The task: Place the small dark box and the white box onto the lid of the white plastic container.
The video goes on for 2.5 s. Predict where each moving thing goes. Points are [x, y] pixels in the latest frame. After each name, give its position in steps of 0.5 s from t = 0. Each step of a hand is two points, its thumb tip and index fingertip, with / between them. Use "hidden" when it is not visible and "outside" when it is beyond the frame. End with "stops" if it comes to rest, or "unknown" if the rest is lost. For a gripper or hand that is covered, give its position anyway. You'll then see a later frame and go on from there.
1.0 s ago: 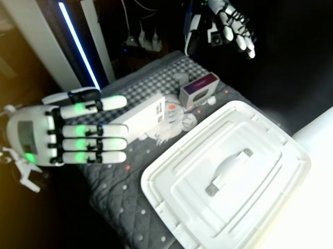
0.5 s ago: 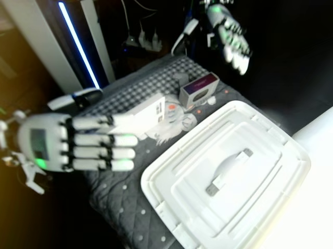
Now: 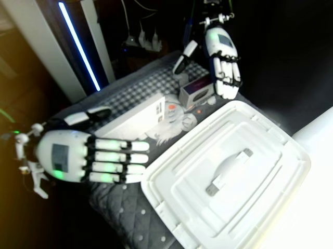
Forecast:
small dark purple box: [199, 91] [199, 91] [198, 89] [214, 85] [248, 98] [239, 142]
long white box: [132, 123] [132, 123] [130, 122] [142, 119] [157, 141] [175, 160]
left robot hand: [110, 111]/[148, 146] [111, 118]/[148, 142] [111, 124]/[137, 136] [116, 120]/[142, 134] [128, 139]/[158, 160] [159, 148]/[208, 183]
right robot hand: [175, 73]/[220, 94] [184, 81]/[206, 100] [188, 81]/[198, 96] [200, 76]/[211, 92] [234, 94]/[249, 113] [222, 110]/[285, 134]

